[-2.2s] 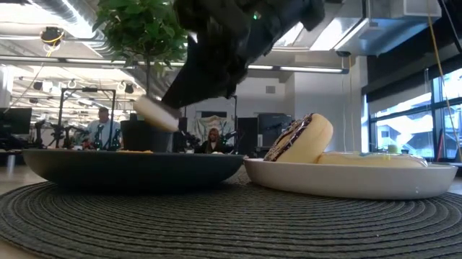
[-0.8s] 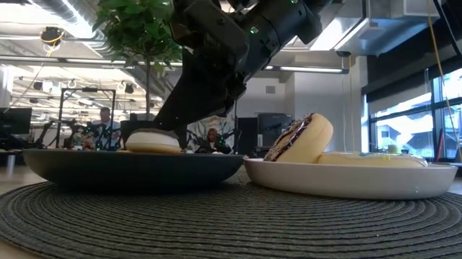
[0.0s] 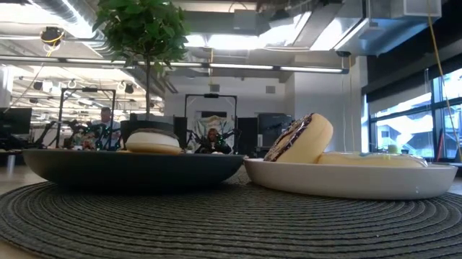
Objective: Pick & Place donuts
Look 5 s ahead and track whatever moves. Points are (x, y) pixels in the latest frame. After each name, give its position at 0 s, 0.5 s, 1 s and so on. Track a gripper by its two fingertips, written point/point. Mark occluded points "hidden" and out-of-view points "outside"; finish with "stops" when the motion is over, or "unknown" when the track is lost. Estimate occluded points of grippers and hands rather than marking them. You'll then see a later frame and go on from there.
donut with blue-green icing: hidden hidden hidden hidden hidden hidden hidden hidden (49, 22) (198, 1) (200, 1)

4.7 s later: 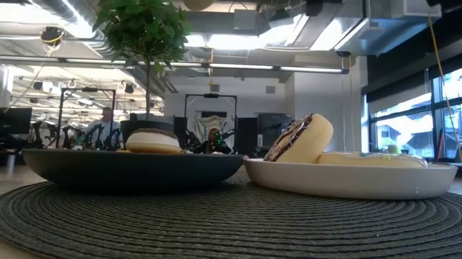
donut with blue-green icing: (198, 1) (201, 1) (205, 1) (204, 1) (208, 1) hidden (430, 93) (452, 81) (423, 96) (412, 126) (407, 135)
robot's right gripper: outside outside outside outside outside outside (449, 24)/(442, 28) outside/(458, 72) (419, 80)/(412, 78) (414, 106)/(407, 104) (403, 117)/(397, 116)

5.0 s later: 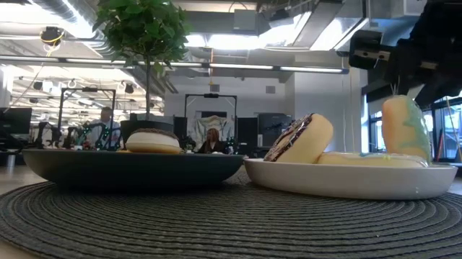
donut with blue-green icing: (407, 135) (404, 135) (404, 137) (394, 143) (388, 144) stops
robot's left gripper: outside outside outside outside outside outside outside (141, 39)/(142, 28) outside (132, 21)/(126, 10) (118, 37)/(112, 27)
robot's right gripper: (403, 117)/(397, 116) (406, 116)/(389, 111) (409, 117)/(386, 111) (394, 129)/(373, 123) (381, 130)/(361, 123) (373, 117)/(353, 112) (381, 50)/(366, 59) (387, 46)/(377, 58) (380, 47)/(371, 56) stops

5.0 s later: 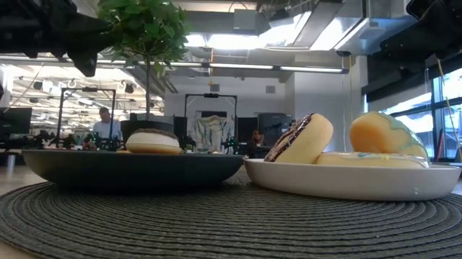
robot's left gripper: (118, 37)/(112, 27) (118, 51)/(113, 42) (119, 49)/(114, 39) (122, 61)/(118, 53) stops
robot's right gripper: (379, 47)/(373, 56) (373, 56)/(368, 64) (370, 68)/(365, 75) (373, 58)/(368, 65) (381, 50)/(374, 56) (417, 21)/(401, 31) outside/(411, 8) (400, 35)/(387, 41) (360, 63)/(357, 66) (354, 69)/(352, 73) (354, 69)/(352, 73)

